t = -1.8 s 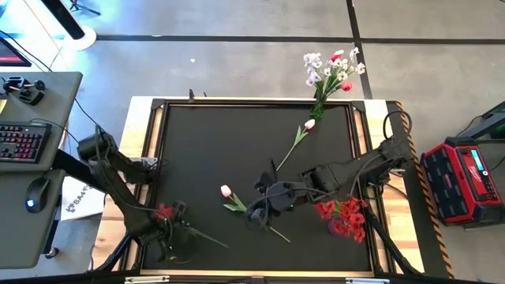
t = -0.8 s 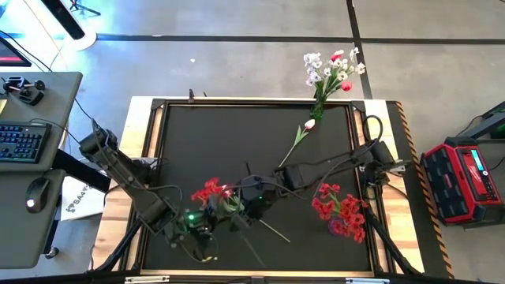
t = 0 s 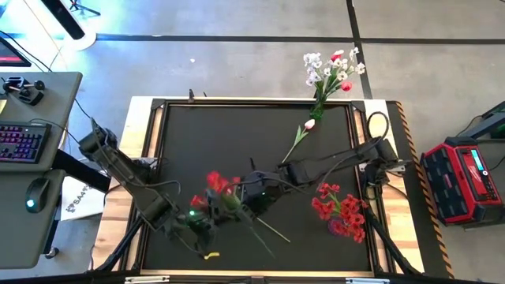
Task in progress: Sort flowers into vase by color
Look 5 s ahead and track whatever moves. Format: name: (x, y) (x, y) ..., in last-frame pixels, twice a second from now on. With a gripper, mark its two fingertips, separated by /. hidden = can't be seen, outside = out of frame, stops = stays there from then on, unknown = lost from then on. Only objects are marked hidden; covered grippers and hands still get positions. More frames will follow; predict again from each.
red flower sprig: (230, 205) (273, 175) (315, 145) (335, 149) (341, 172) (346, 183) (347, 193) (345, 201) (340, 208) (332, 215) (331, 219)
red flower bunch: (341, 212) (341, 212) (341, 212) (341, 212) (341, 212) (340, 213) (340, 215) (341, 217) (345, 222) (336, 227) (335, 229)
purple glass vase: (337, 225) (337, 225) (337, 225) (337, 225) (337, 225) (337, 225) (338, 225) (340, 226) (343, 229) (346, 231) (348, 233)
left gripper: (222, 203)/(226, 222) (228, 192)/(230, 211) (234, 181)/(234, 201) (237, 174)/(236, 193) (239, 168)/(237, 185) (241, 163)/(240, 175) (242, 161)/(243, 169) stops
right gripper: (239, 213)/(241, 217) (278, 187)/(278, 191) (316, 162)/(315, 165) (338, 168)/(337, 171) (345, 187)/(345, 190) (348, 196)/(347, 199) (352, 203)/(351, 206) (352, 206)/(351, 209) (350, 209)/(349, 212) (346, 215)/(346, 219) (347, 214)/(347, 227)

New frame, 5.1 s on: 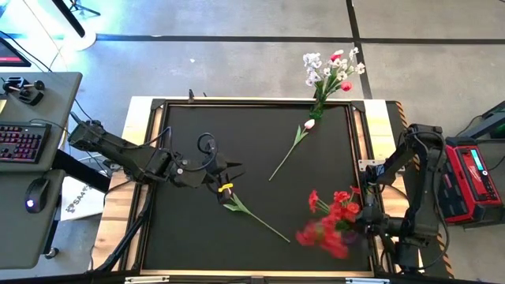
red flower sprig: (331, 220) (336, 219) (341, 219) (356, 221) (362, 226) (361, 230) (358, 233) (360, 234) (362, 236) (355, 239) (349, 232)
red flower bunch: (335, 230) (345, 229) (354, 228) (376, 234) (383, 240) (381, 244) (378, 246) (381, 249) (380, 251) (371, 254) (364, 245)
left gripper: (244, 163)/(245, 172) (244, 163)/(245, 172) (244, 163)/(245, 172) (244, 163)/(245, 172) (244, 163)/(246, 172) (256, 173)/(257, 181) (270, 184)/(271, 193) (288, 198)/(286, 209) (306, 210)/(305, 226) stops
right gripper: (347, 213)/(347, 229) (350, 212)/(349, 228) (353, 211)/(352, 226) (363, 200)/(360, 215) (367, 198)/(363, 213) (365, 201)/(361, 216) (361, 206)/(358, 220) (359, 207)/(357, 221) (364, 211)/(362, 225) (359, 215)/(357, 230) (357, 215)/(355, 230)

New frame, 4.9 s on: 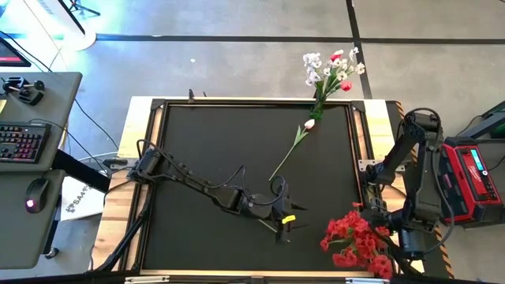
red flower sprig: (353, 237) (329, 211) (305, 185) (304, 183) (304, 183) (304, 183) (305, 183) (305, 181) (301, 164) (314, 178) (322, 177)
red flower bunch: (370, 252) (339, 220) (309, 188) (307, 186) (307, 186) (306, 186) (307, 186) (307, 184) (307, 175) (314, 188) (320, 189)
purple glass vase: hidden hidden (328, 230) (327, 229) (327, 229) (326, 228) (318, 231) (312, 231) (314, 215) (319, 211) (320, 206)
left gripper: (309, 209)/(309, 226) (308, 207)/(307, 222) (308, 205)/(305, 219) (291, 199)/(287, 213) (259, 192)/(256, 206) (246, 188)/(244, 200) (241, 190)/(239, 201) (240, 189)/(238, 200) (241, 185)/(239, 196) (241, 183)/(240, 194) (247, 181)/(245, 191)
right gripper: (357, 215)/(356, 230) (355, 215)/(354, 230) (353, 216)/(352, 230) (323, 211)/(332, 228) (311, 212)/(322, 222) (309, 211)/(322, 215) (310, 213)/(319, 215) (308, 218)/(316, 219) (306, 208)/(316, 206) (312, 210)/(323, 202) (320, 211)/(327, 209)

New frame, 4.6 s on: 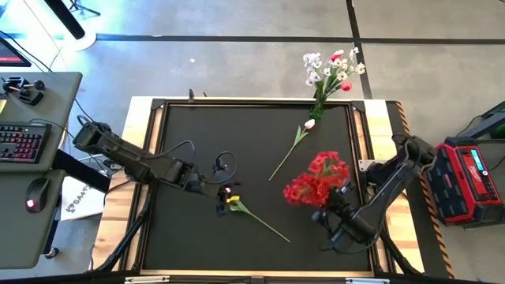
red flower sprig: (318, 182) (323, 176) (327, 170) (330, 166) stops
red flower bunch: (316, 192) (320, 188) (325, 185) stops
purple glass vase: (320, 211) (319, 205) (319, 200) stops
pale pink tulip: (294, 147) (294, 147) (294, 147) (294, 147) (294, 147) (294, 148) (294, 148) (291, 140) (286, 121) (298, 157) (309, 191)
left gripper: (241, 183)/(240, 193) (248, 180)/(247, 190) (255, 177)/(253, 187) (267, 169)/(266, 179) (286, 153)/(290, 164) (285, 153)/(288, 161) (285, 154)/(286, 157) (282, 145)/(284, 148) (272, 129)/(274, 132) (273, 161)/(272, 164) (281, 190)/(280, 193)
right gripper: (314, 211)/(324, 202) (321, 211)/(327, 210) (328, 210)/(330, 219) (333, 208)/(332, 221) (335, 202)/(332, 212) (333, 208)/(331, 215) (331, 215)/(329, 219) (330, 219)/(329, 222) (328, 223)/(327, 226) (322, 203)/(321, 215) (314, 199)/(313, 214)

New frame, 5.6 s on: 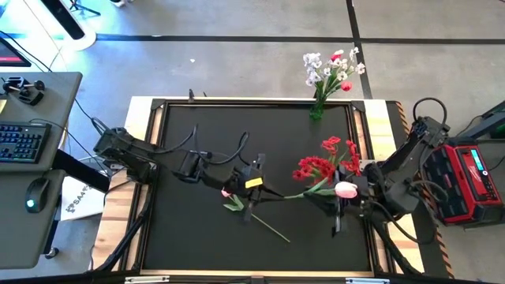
pale pink tulip: (309, 195) (346, 221) (356, 204) (366, 188) (374, 174) (371, 174) (367, 175) (363, 178) (360, 179) (357, 172) (353, 171)
left gripper: (285, 196)/(284, 200) (284, 193)/(281, 204) (293, 189)/(290, 200) (302, 185)/(300, 197) (309, 180)/(308, 193) (312, 175)/(311, 186) (313, 171)/(313, 182) (314, 170)/(313, 181) (314, 171)/(313, 182) (312, 177)/(311, 187) (311, 180)/(310, 189)
right gripper: (304, 193)/(303, 196) (340, 221)/(339, 224) (349, 205)/(349, 209) (359, 189)/(358, 193) (366, 176)/(366, 180) (364, 175)/(364, 179) (362, 175)/(362, 179) (358, 177)/(358, 181) (355, 178)/(355, 182) (353, 174)/(353, 178) (350, 173)/(350, 177)

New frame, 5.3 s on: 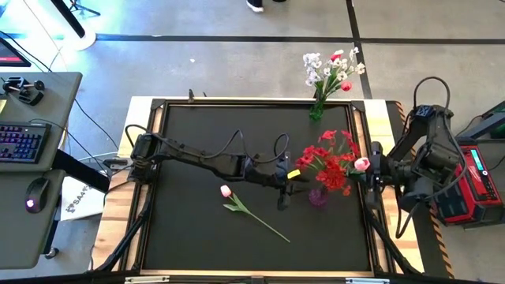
pale pink tulip: (350, 171) (347, 178) (347, 178) (357, 181) (359, 181) (361, 181) (361, 181) (361, 181) hidden hidden hidden
pale pink tulip: (251, 214) (251, 214) (251, 214) (251, 214) (251, 214) (251, 214) (259, 210) (267, 206) (270, 208) (272, 211) (273, 214)
left gripper: (311, 181)/(309, 190) (310, 185)/(306, 196) (301, 194)/(298, 206) (270, 199)/(263, 212) (260, 205)/(254, 214) (251, 211)/(246, 216) (257, 203)/(255, 208) (263, 196)/(263, 200) (265, 198)/(265, 204) (266, 203)/(266, 211) (267, 207)/(266, 219)
right gripper: (348, 174)/(348, 177) (342, 179)/(342, 183) (342, 173)/(341, 189) (355, 164)/(357, 180) (343, 191)/(344, 205) (331, 218)/(331, 230) (323, 217)/(323, 227) (316, 216)/(314, 225) (304, 208)/(303, 215) (290, 198)/(291, 204) (277, 187)/(279, 193)

